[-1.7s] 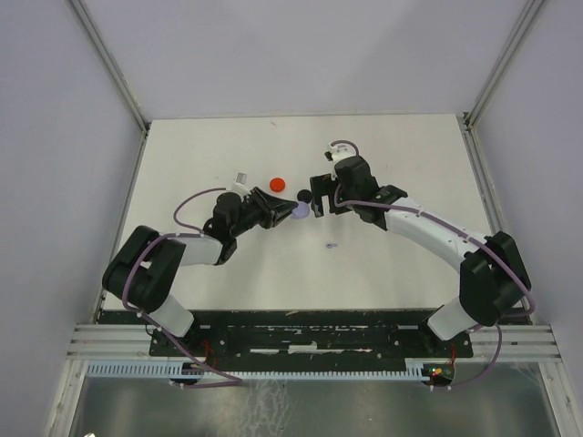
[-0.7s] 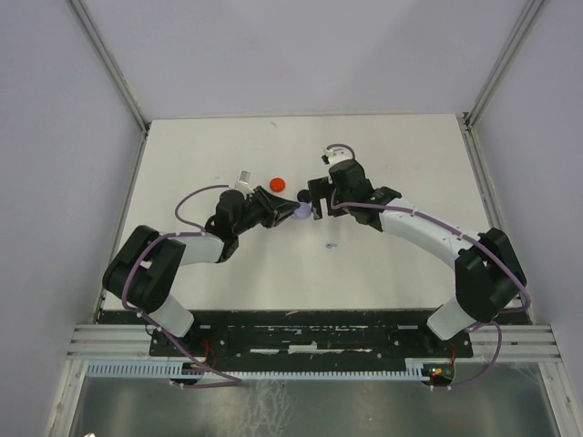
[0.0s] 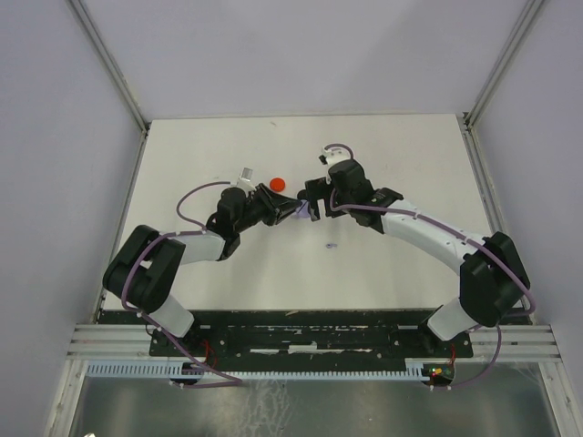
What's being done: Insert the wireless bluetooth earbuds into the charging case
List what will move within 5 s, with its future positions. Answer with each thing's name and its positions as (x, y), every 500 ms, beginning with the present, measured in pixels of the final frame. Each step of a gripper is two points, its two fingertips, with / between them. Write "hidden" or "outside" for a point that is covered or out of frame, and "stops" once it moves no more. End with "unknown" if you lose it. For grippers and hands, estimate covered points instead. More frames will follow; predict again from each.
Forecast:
lavender charging case: (302, 209) (296, 205) (283, 202) (274, 201) (274, 202) (270, 204) (264, 202) stops
robot's left gripper: (299, 206)/(301, 203) (300, 202)/(302, 200) (269, 199)/(270, 195) (268, 197)/(268, 194) (269, 199)/(269, 196) (265, 200)/(265, 196) (255, 199)/(255, 196) stops
robot's right gripper: (310, 209)/(338, 200) (309, 211)/(337, 203) (310, 217)/(335, 207) (322, 232)/(339, 223) (326, 244)/(336, 235) (325, 247)/(334, 238) (323, 245)/(330, 237) (326, 249)/(332, 241) (328, 246)/(334, 239) (327, 242)/(332, 236) (327, 241)/(331, 237)

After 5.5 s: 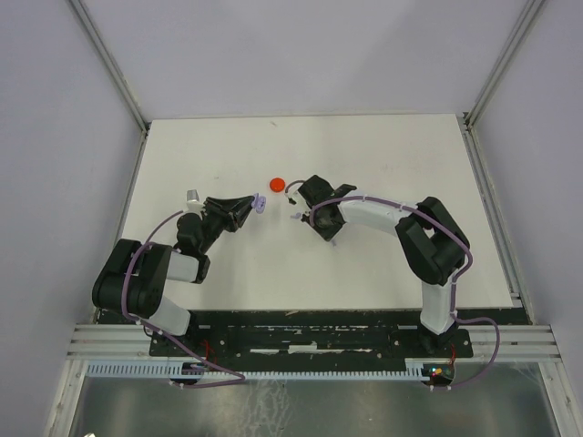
lavender charging case: (260, 203) (263, 204) (285, 204) (302, 203) (305, 202) (306, 200) (306, 199) (307, 197) (305, 196) (279, 190) (258, 193)
robot's left gripper: (253, 201)/(253, 197) (256, 203)/(256, 200) (281, 201)/(280, 198) (300, 199)/(299, 195) (302, 198)/(301, 194) (303, 197)/(302, 193) (303, 196)/(302, 192) (304, 195)/(302, 191) (303, 194)/(302, 189) (274, 186)/(274, 182) (254, 190)/(254, 186)
robot's right gripper: (327, 238)/(329, 236) (322, 216)/(324, 215) (317, 188)/(318, 187) (307, 186)/(308, 184) (303, 193)/(304, 191) (303, 193)/(304, 191) (304, 195)/(305, 193) (302, 201)/(307, 195) (311, 187)/(332, 171) (320, 186)/(344, 174) (298, 215)/(318, 205)

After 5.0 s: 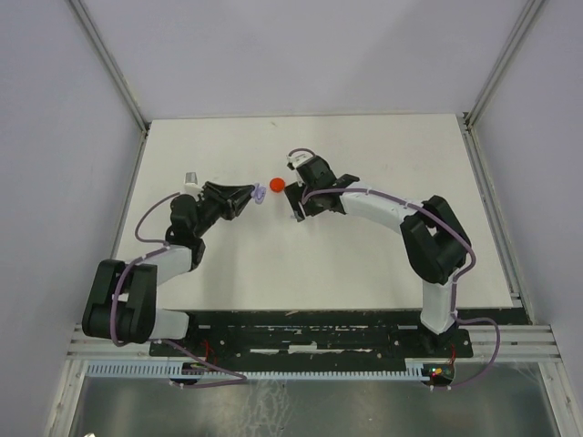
lavender charging case: (259, 193) (250, 196) (245, 198) (245, 200) (245, 201) (245, 201) (246, 202) (246, 203) (247, 204) stops
robot's left gripper: (253, 191)/(253, 187) (242, 194)/(241, 190) (239, 196)/(239, 192) (239, 198)/(239, 195) (239, 199)/(239, 195) (240, 199)/(240, 195) stops
robot's right gripper: (296, 215)/(317, 205) (273, 212)/(291, 203) (271, 219)/(289, 210) (276, 228)/(294, 218) (281, 227)/(299, 216) (285, 204)/(301, 194) (293, 216)/(307, 206) (295, 218)/(307, 210) (294, 217)/(303, 211) (296, 216)/(302, 212) (304, 208)/(304, 208)

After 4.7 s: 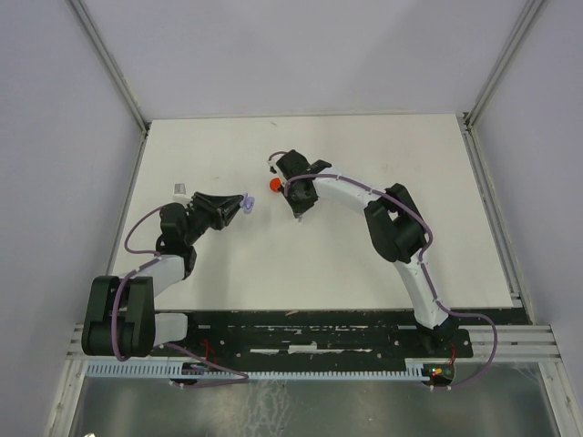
lavender charging case: (248, 204) (255, 207) (285, 203) (294, 201) (295, 198) stops
robot's left gripper: (241, 201)/(241, 197) (250, 204)/(250, 200) (281, 200)/(281, 196) (290, 198)/(290, 194) (292, 194)/(291, 190) stops
robot's right gripper: (299, 214)/(300, 213) (308, 184)/(308, 184) (311, 183)/(311, 183) (300, 181)/(300, 181) (297, 192)/(297, 192) (297, 192)/(298, 192) (298, 191)/(298, 191) (298, 191)/(299, 191) (297, 194)/(301, 190) stops

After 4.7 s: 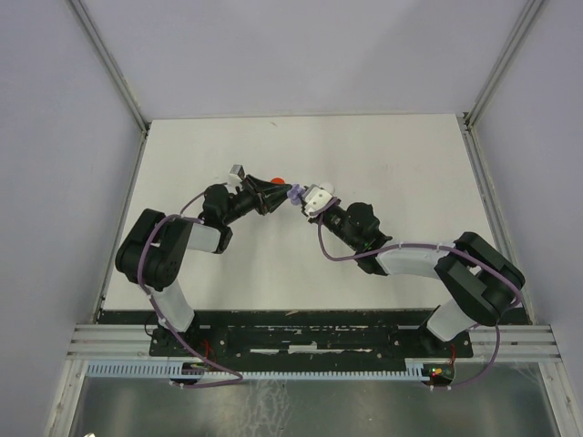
lavender charging case: (296, 194) (296, 193) (296, 193) (294, 194) (293, 195) (293, 196) (291, 192) (299, 190) (308, 192) (307, 193) (304, 197)
robot's right gripper: (297, 195)/(303, 187) (301, 197)/(310, 186) (311, 180)/(330, 168) (309, 214)/(332, 200) (300, 206)/(325, 194) (310, 197)/(335, 187) (313, 196)/(341, 186) (315, 210)/(343, 198) (298, 207)/(324, 190) (305, 198)/(332, 183) (312, 193)/(340, 179)

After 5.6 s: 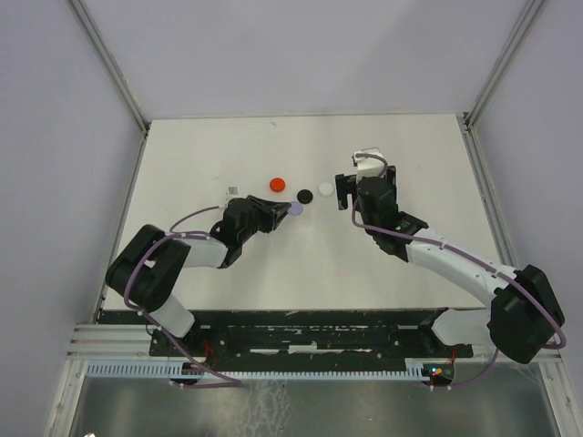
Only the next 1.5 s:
lavender charging case: (295, 208) (293, 217) (292, 221) (291, 222)
robot's left gripper: (287, 208)/(288, 204) (287, 216)/(290, 213) (281, 222)/(289, 214) (218, 213)/(232, 194)
robot's right gripper: (345, 186)/(378, 181) (347, 204)/(378, 198) (347, 205)/(378, 200) (372, 187)/(405, 194)

